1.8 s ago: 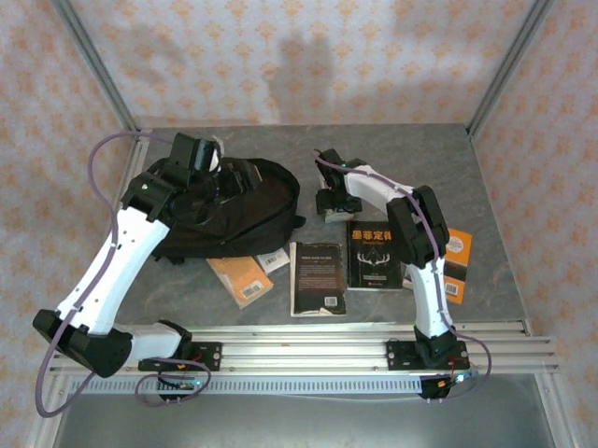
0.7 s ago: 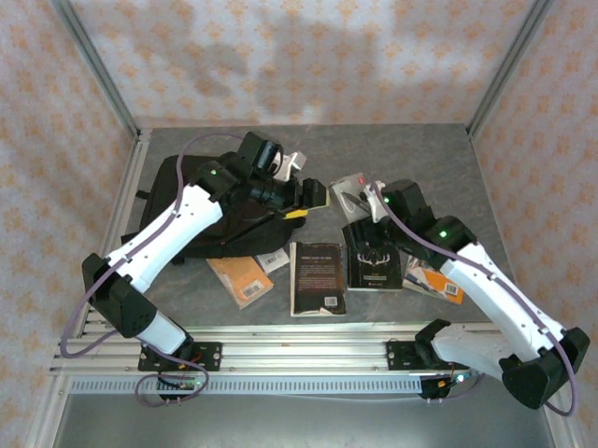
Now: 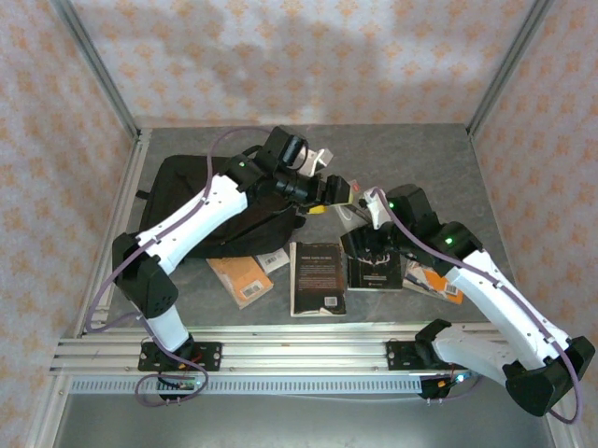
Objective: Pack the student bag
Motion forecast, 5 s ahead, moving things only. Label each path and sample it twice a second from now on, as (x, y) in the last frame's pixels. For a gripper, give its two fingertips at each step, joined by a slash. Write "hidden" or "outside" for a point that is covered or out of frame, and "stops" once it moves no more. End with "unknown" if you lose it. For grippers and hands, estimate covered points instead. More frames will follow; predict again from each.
grey pen box: (354, 206) (352, 204) (323, 196) (317, 176) (314, 165) (315, 165) (334, 188) (352, 210) (363, 225) stops
robot's left gripper: (332, 206)/(351, 200) (340, 200)/(348, 197) (310, 186)/(317, 181) (296, 170)/(301, 161) (292, 161)/(295, 151) (293, 163)/(297, 153) (286, 174)/(296, 156) (257, 175)/(284, 170) (264, 201)/(289, 205) (269, 212)/(289, 215) (268, 203)/(290, 205)
robot's right gripper: (345, 239)/(368, 227) (341, 236)/(365, 225) (345, 219)/(377, 214) (348, 174)/(372, 193) (337, 160)/(339, 191) (333, 153)/(329, 170) (336, 166)/(335, 175) (369, 199)/(374, 206) (376, 215)/(382, 221) stops

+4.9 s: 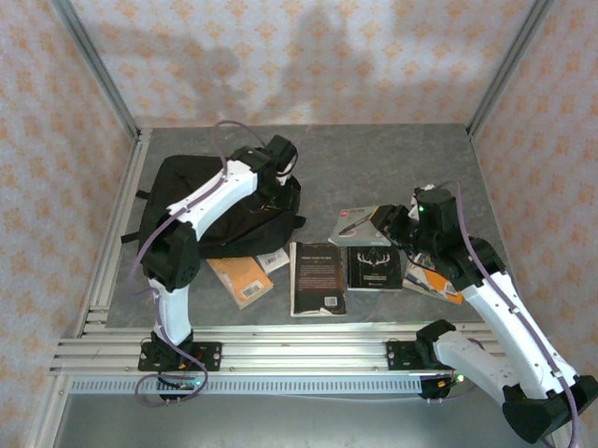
black backpack: (221, 207) (221, 207) (221, 207) (221, 207) (221, 207) (225, 205) (230, 195) (240, 187) (248, 187) (253, 192) (259, 199)
grey pen box: (362, 227) (360, 227) (359, 227) (356, 227) (354, 227) (351, 222) (344, 194) (344, 152) (342, 134) (323, 153) (308, 158)
robot's left gripper: (269, 206)/(291, 209) (267, 196)/(288, 198) (278, 211)/(282, 211) (261, 188)/(261, 188) (198, 198)/(221, 196) (226, 206)/(227, 206) (217, 171)/(217, 171) (227, 162)/(227, 162) (233, 161)/(233, 161) (238, 165)/(238, 165) (226, 179)/(244, 172)
robot's right gripper: (374, 216)/(380, 222) (372, 215)/(378, 222) (370, 217)/(377, 223) (368, 216)/(374, 222) (364, 215)/(370, 222) (363, 216)/(370, 222) (351, 184)/(358, 189) (347, 142)/(354, 148) (356, 123)/(365, 128) (329, 143)/(339, 147) (318, 149)/(322, 158)

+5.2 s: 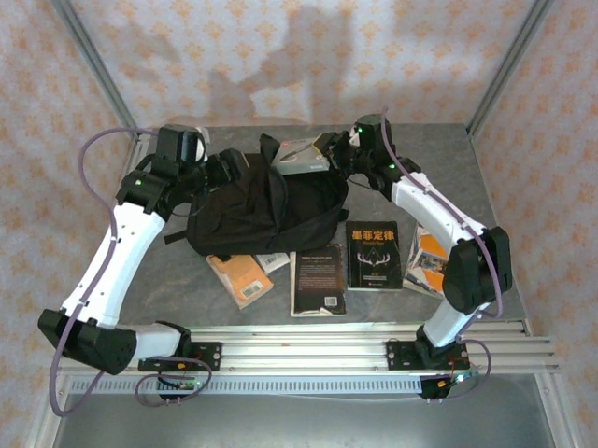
black backpack: (262, 202) (262, 202) (261, 203) (258, 202) (251, 201) (246, 200) (245, 199) (240, 196) (234, 190) (227, 182) (227, 182)
grey pen box: (304, 156) (295, 169) (299, 176) (311, 178) (288, 184) (261, 181) (258, 180) (255, 181) (246, 175) (231, 159) (231, 159)
robot's left gripper: (221, 177)/(242, 164) (241, 170)/(262, 157) (264, 157)/(265, 157) (256, 134)/(256, 134) (252, 131)/(252, 131) (245, 126)/(245, 126) (235, 123)/(235, 123) (221, 119)/(221, 119) (221, 120)/(221, 119) (225, 130)/(226, 130) (237, 140)/(237, 139)
robot's right gripper: (313, 145)/(318, 154) (300, 158)/(306, 166) (303, 166)/(308, 173) (326, 167)/(334, 173) (290, 170)/(297, 178) (240, 168)/(258, 188) (268, 155)/(298, 164) (276, 197)/(310, 190) (279, 250)/(308, 241) (265, 244)/(289, 245) (268, 261)/(284, 275)

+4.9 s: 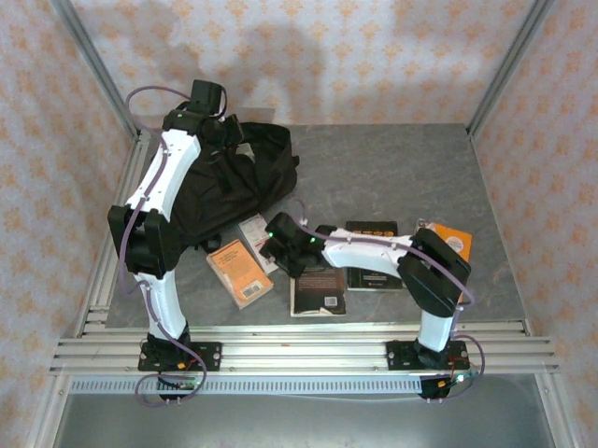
black backpack: (227, 182) (227, 182) (227, 182) (227, 182) (231, 189) (238, 197) (239, 203) stops
grey pen box: (231, 159) (231, 159) (231, 159) (232, 160) (238, 163) (255, 181) (261, 189) stops
flat white packet: (263, 244) (263, 244) (267, 243) (270, 227) (335, 204) (343, 156) (291, 163) (281, 189) (265, 194) (250, 203) (245, 208)
robot's left gripper: (236, 139)/(236, 139) (238, 148)/(238, 148) (237, 150)/(237, 150) (234, 141)/(234, 141) (241, 130)/(241, 130) (243, 137)/(243, 137) (245, 142)/(245, 142) stops
robot's right gripper: (266, 253)/(282, 265) (270, 258)/(281, 274) (275, 257)/(277, 259) (283, 231)/(283, 231) (332, 218)/(332, 218) (355, 180)/(355, 180) (308, 171)/(308, 171) (299, 191)/(299, 191) (278, 196)/(278, 196) (246, 202)/(246, 202) (259, 202)/(283, 207)

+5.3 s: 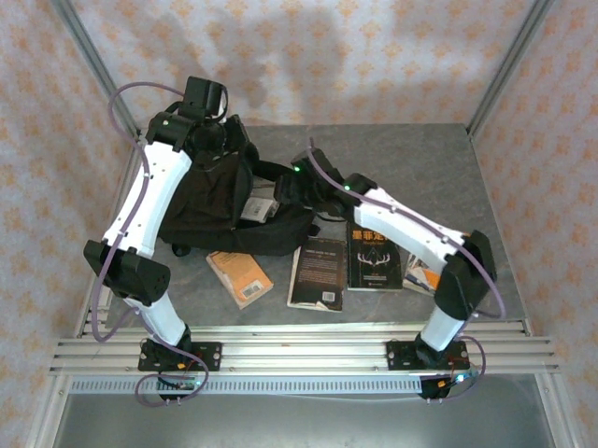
black backpack: (236, 204) (232, 198) (224, 188) stops
grey pen box: (257, 189) (250, 181) (237, 169) hidden hidden hidden hidden hidden hidden hidden hidden
flat white packet: (247, 208) (241, 198) (232, 183) hidden hidden hidden hidden hidden hidden hidden hidden
small orange book: (239, 273) (239, 273) (239, 273) (239, 273) (240, 273) (241, 273) (243, 273) (244, 276) (247, 278) (264, 272) (283, 257)
robot's left gripper: (241, 141)/(243, 140) (206, 126)/(209, 125) (213, 142)/(225, 135) (212, 226)/(226, 216) (212, 281)/(225, 269) (223, 277)/(229, 272) (224, 277)/(228, 274) (224, 279)/(228, 276) (232, 282)/(235, 278) (230, 282)/(241, 271) (249, 252)/(266, 239)
robot's right gripper: (281, 190)/(307, 194) (291, 226)/(316, 223) (299, 239)/(324, 235) (275, 250)/(295, 245) (252, 258)/(272, 257) (242, 261)/(258, 261) (244, 264)/(259, 265) (245, 269)/(259, 271) (237, 276)/(248, 279) (255, 278)/(260, 278) (273, 259)/(277, 260)

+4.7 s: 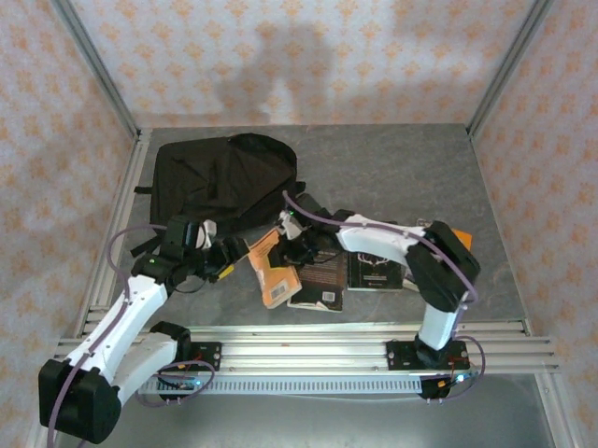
small orange book: (274, 268) (288, 250) (298, 237) (299, 228) (294, 205) (289, 182) (290, 183) (287, 187) (286, 186) (317, 205) (347, 225)
robot's left gripper: (233, 265)/(248, 251) (259, 242)/(274, 231) (279, 223)/(289, 212) (286, 205)/(288, 202) (283, 198)/(284, 196) (259, 169)/(259, 166) (262, 170)/(263, 166) (261, 175)/(261, 171) (260, 175)/(260, 171) (263, 182)/(264, 178) (252, 180)/(273, 167)
robot's right gripper: (269, 268)/(273, 268) (277, 255)/(280, 256) (289, 234)/(292, 235) (295, 229)/(297, 231) (305, 216)/(317, 222) (328, 183)/(333, 202) (308, 176)/(308, 190) (308, 176)/(308, 190) (307, 180)/(307, 193) (305, 191)/(306, 195) (352, 217)/(357, 219)

